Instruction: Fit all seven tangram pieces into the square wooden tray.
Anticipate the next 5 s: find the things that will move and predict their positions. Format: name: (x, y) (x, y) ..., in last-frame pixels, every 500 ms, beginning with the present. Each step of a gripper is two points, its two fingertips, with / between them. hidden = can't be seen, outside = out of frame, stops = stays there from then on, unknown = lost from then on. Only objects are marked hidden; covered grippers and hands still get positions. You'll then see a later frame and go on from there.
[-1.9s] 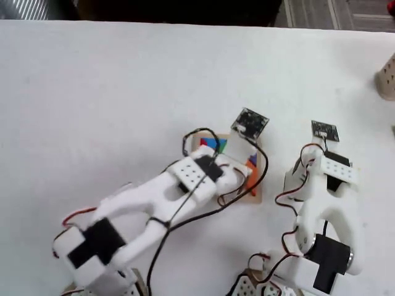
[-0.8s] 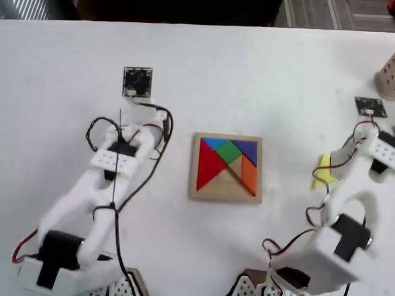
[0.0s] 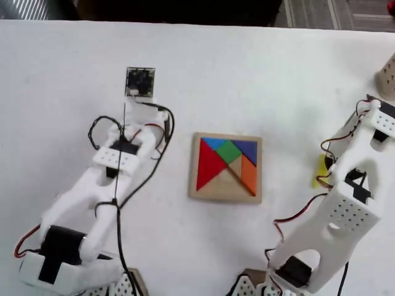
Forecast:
large yellow triangle: (329, 173) (332, 173) (332, 173) (342, 170) (359, 168) hidden hidden (368, 165) (367, 166) (355, 172) (340, 182)
right gripper: (329, 168)/(349, 175) (320, 168)/(344, 173) (322, 168)/(344, 172) (330, 163)/(349, 167) (348, 164)/(364, 171) (357, 171)/(373, 179) (360, 170)/(375, 179) (373, 158)/(385, 168) (375, 160)/(386, 171) (365, 163)/(376, 174) (348, 172)/(360, 181)

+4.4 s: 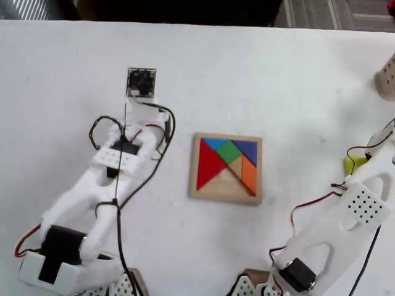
large yellow triangle: (359, 170) (343, 180) (327, 191) (312, 201) (313, 202) (314, 203) (318, 205) (322, 206) (325, 204) hidden (327, 180)
right gripper: (368, 162)/(379, 173) (351, 170)/(364, 179) (335, 178)/(348, 186) (318, 187)/(333, 193) (308, 187)/(325, 192) (299, 188)/(317, 192) (304, 192)/(323, 196) (308, 193)/(327, 198) (310, 192)/(328, 195) (309, 195)/(328, 193) (323, 191)/(341, 191)

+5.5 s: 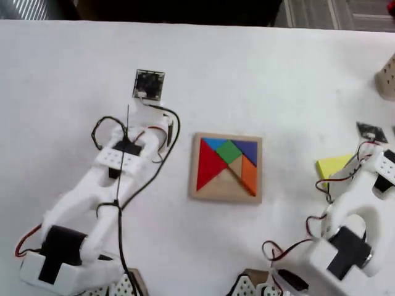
large yellow triangle: (331, 169) hidden hidden hidden hidden (337, 168) (341, 177) (345, 186) (327, 187) (271, 172) (227, 165)
right gripper: (337, 191)/(354, 195) (331, 182)/(348, 186) (324, 173)/(343, 176) (323, 168)/(342, 173) (323, 164)/(343, 171) (324, 162)/(344, 170) (331, 170)/(348, 178) (338, 179)/(352, 185) (322, 177)/(334, 181) (266, 168)/(277, 164) (225, 173)/(233, 160)

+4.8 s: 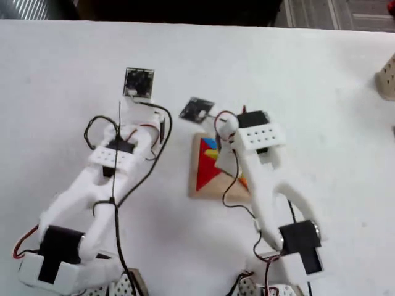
large yellow triangle: (230, 162) (222, 168) (225, 165) (228, 163) (228, 163) (228, 163) (233, 175) (235, 182) (235, 183) (232, 185) (229, 185)
left gripper: (141, 143)/(149, 144) (141, 143)/(149, 144) (141, 143)/(149, 144) (141, 143)/(149, 144) (149, 145)/(157, 146) (206, 158)/(212, 162) (219, 162)/(225, 165) (209, 169)/(215, 173) (208, 173)/(214, 177) (216, 183)/(222, 187) (224, 190)/(229, 195)
right gripper: (226, 170)/(236, 160) (222, 176)/(228, 161) (223, 168)/(236, 155) (246, 154)/(260, 141) (283, 170)/(299, 168) (292, 187)/(302, 188) stops

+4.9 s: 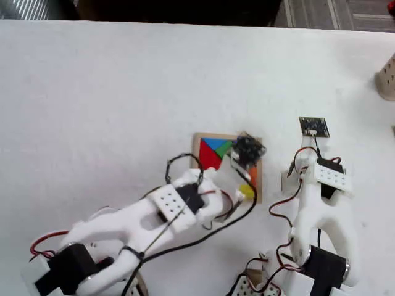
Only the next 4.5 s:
left gripper: (222, 190)/(226, 195) (233, 189)/(238, 194) (233, 189)/(237, 194) (226, 187)/(231, 192) (185, 163)/(191, 166) (154, 177)/(161, 180) (124, 191)/(131, 193) (106, 202)/(113, 202) stops
right gripper: (292, 186)/(302, 187) (292, 186)/(302, 187) (292, 186)/(302, 187) (292, 186)/(302, 187) (283, 189)/(293, 188) (276, 198)/(285, 197) (269, 207)/(277, 206) (272, 213)/(279, 212) (282, 213)/(289, 213) (282, 213)/(289, 213)

